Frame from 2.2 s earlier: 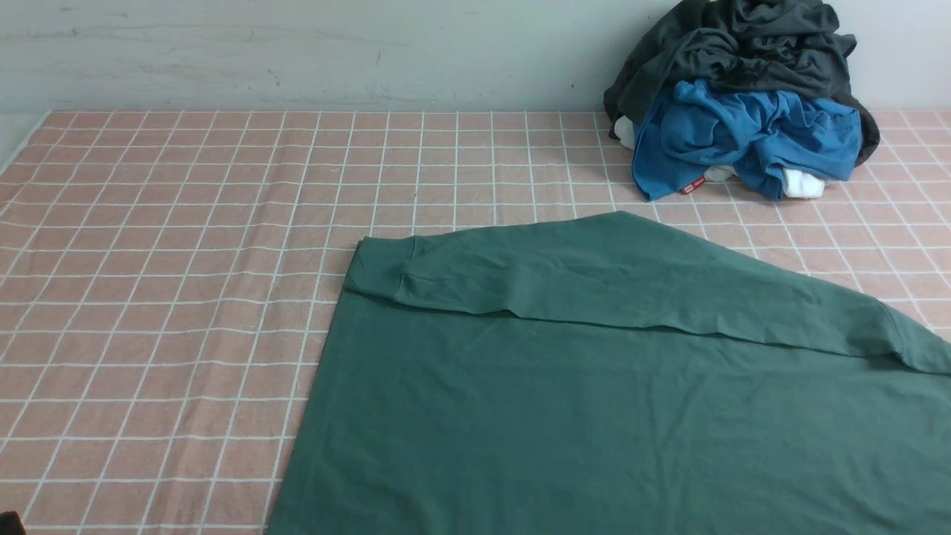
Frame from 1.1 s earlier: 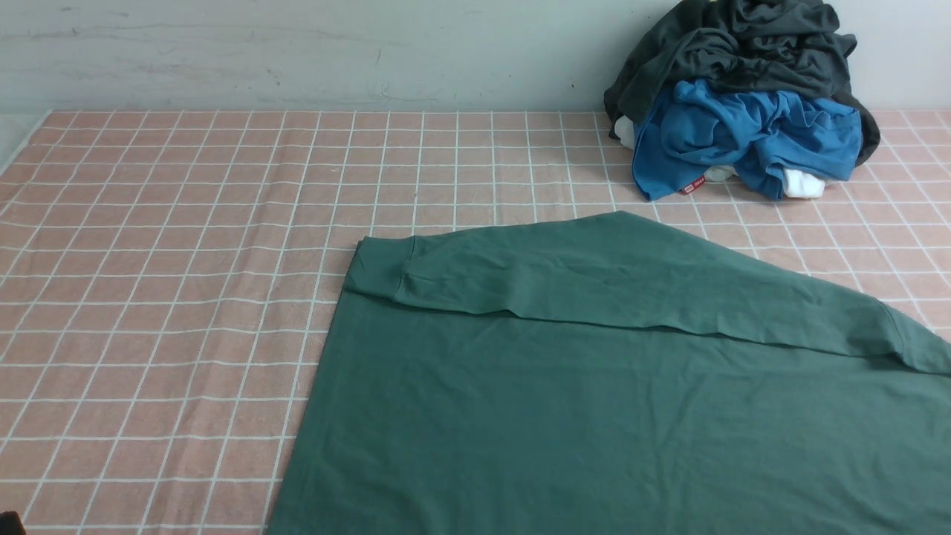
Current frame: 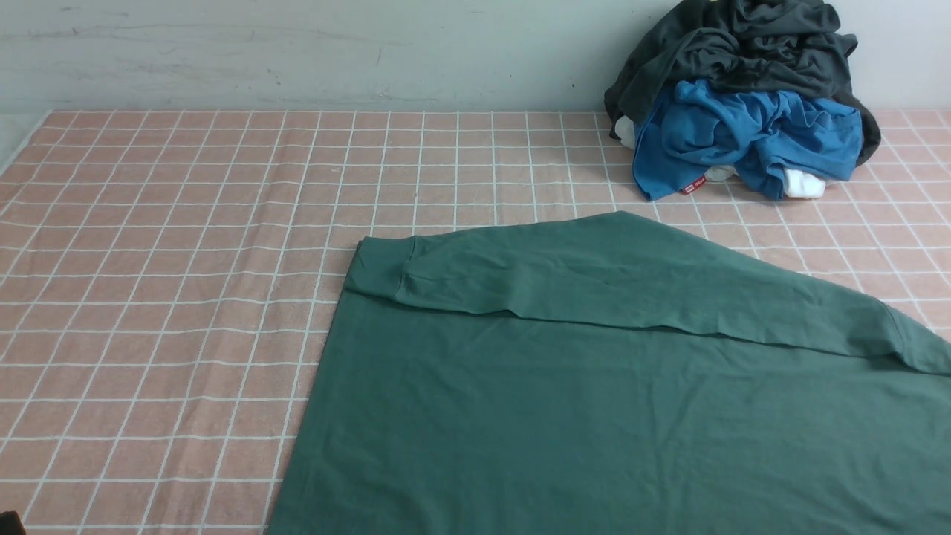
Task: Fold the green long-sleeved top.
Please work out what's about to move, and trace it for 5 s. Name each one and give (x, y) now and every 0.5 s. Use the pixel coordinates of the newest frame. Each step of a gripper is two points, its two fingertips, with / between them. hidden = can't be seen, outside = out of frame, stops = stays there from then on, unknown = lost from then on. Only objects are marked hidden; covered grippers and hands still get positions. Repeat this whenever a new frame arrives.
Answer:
robot's left gripper: (11, 534)/(12, 534) (93, 519)/(94, 519) (10, 435)/(10, 435) (137, 470)/(141, 472) outside outside outside outside outside outside (303, 333)/(305, 334)
robot's right gripper: outside outside outside (938, 367)/(938, 367) outside (859, 519)/(859, 519) (860, 522)/(860, 522) (857, 514)/(857, 514) (857, 509)/(857, 509) (860, 507)/(860, 507) (919, 457)/(919, 457)

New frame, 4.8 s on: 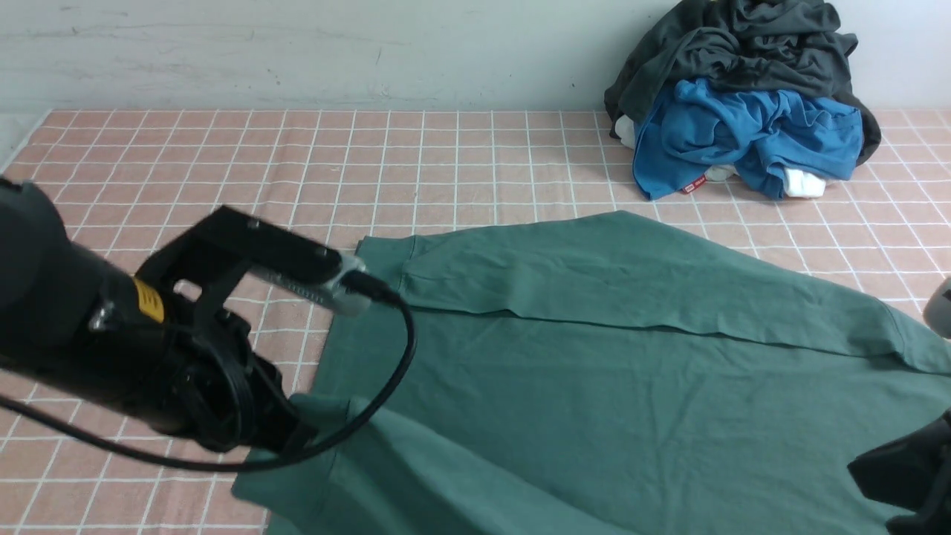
robot's left gripper: (281, 424)/(283, 425) (346, 253)/(349, 254) (327, 297)/(345, 305) (325, 243)/(367, 252) (357, 272)/(389, 278) (366, 270)/(385, 274) (378, 279)/(379, 279) (357, 223)/(357, 223) (311, 466)/(313, 467) outside outside
robot's right gripper: (867, 476)/(867, 476) (949, 450)/outside (941, 444)/outside (869, 342)/(895, 334) (831, 366)/(855, 358) (831, 365)/(855, 356) (830, 364)/(854, 354) (885, 315)/(913, 306) (893, 312)/(922, 303) (858, 432)/(882, 416) (871, 521)/(891, 501)

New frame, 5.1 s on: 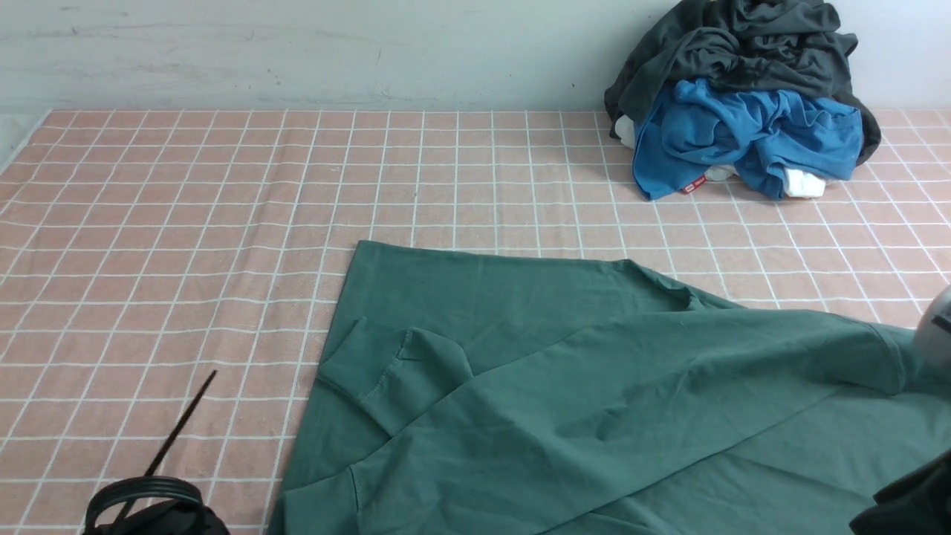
green long-sleeved top: (609, 410) (609, 410) (609, 410) (598, 413) (582, 418) (582, 418) (582, 418) (582, 418) (567, 412) (574, 386) (600, 352)
robot's left gripper: outside outside outside outside outside outside outside outside (218, 520)/(218, 522) (290, 264)/(292, 265) (314, 238)/(316, 240)
robot's right gripper: (871, 530)/(892, 509) (872, 534)/(892, 513) (872, 534)/(892, 513) outside/(886, 518) outside outside outside outside (847, 514)/(847, 509) (808, 305)/(809, 302) (764, 269)/(767, 265)

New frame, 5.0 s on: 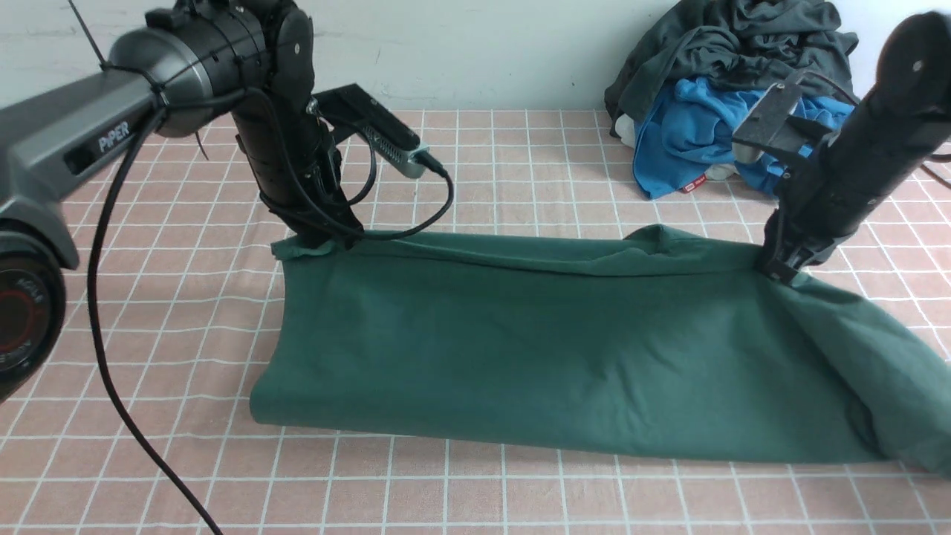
green long-sleeved top: (600, 351) (601, 364) (602, 367) (591, 361) (588, 363) (587, 364) (586, 364) (584, 365) (583, 365) (576, 359) (567, 349)
robot's left gripper: (315, 235)/(317, 237) (298, 238)/(325, 258) (342, 266)/(345, 268) (352, 240)/(352, 240) (347, 391)/(347, 391) (333, 408)/(333, 408) (301, 400)/(301, 400) (301, 399)/(301, 399) (301, 399)/(301, 399) (303, 399)/(303, 399) (272, 285)/(272, 285)
robot's right gripper: (767, 270)/(769, 267) (758, 236)/(787, 220) (622, 317)/(632, 310) (694, 222)/(701, 221) (777, 248)/(786, 246) (860, 458)/(869, 456) outside outside outside outside outside

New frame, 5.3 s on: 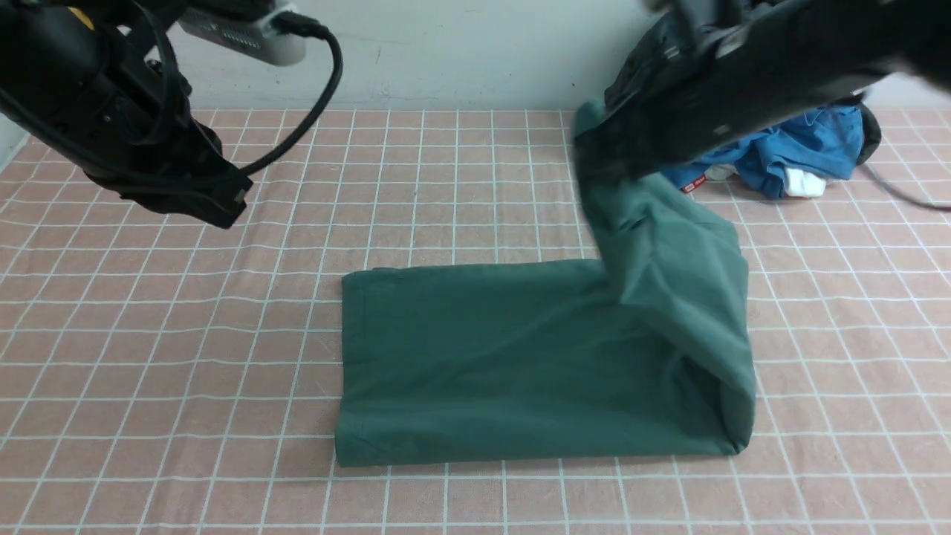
green long-sleeved top: (562, 343) (542, 353) (526, 361) stops
robot's left gripper: (228, 212)/(228, 212) (209, 215)/(209, 215) (209, 213)/(209, 213) (200, 197)/(200, 197) (59, 342)/(59, 342) outside outside stops
robot's right gripper: (578, 167)/(584, 165) (416, 269)/(427, 267) (437, 238)/(473, 221) (467, 230)/(497, 214) (713, 4)/(719, 0) (939, 79)/(939, 79) outside outside outside outside outside

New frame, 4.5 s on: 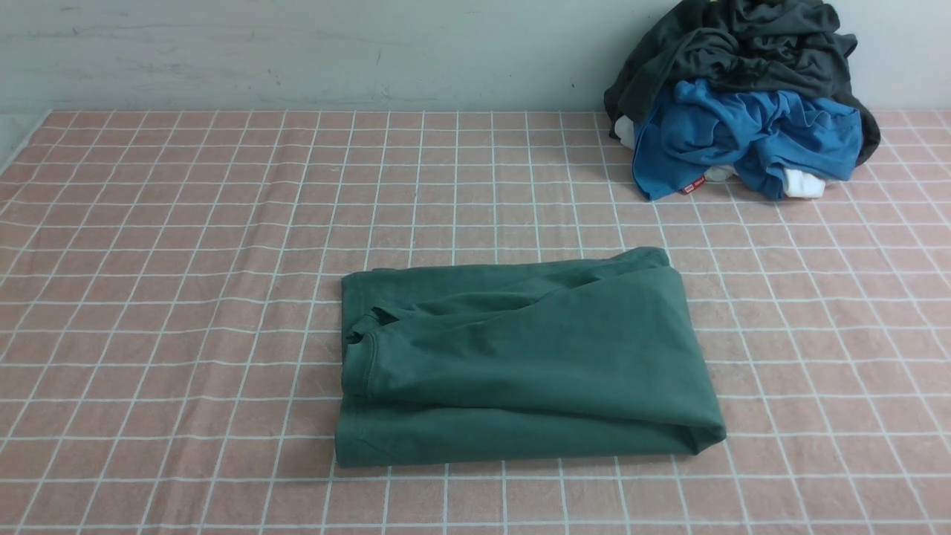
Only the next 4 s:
robot's left gripper: outside outside outside outside outside (3, 534)/(4, 534) stops

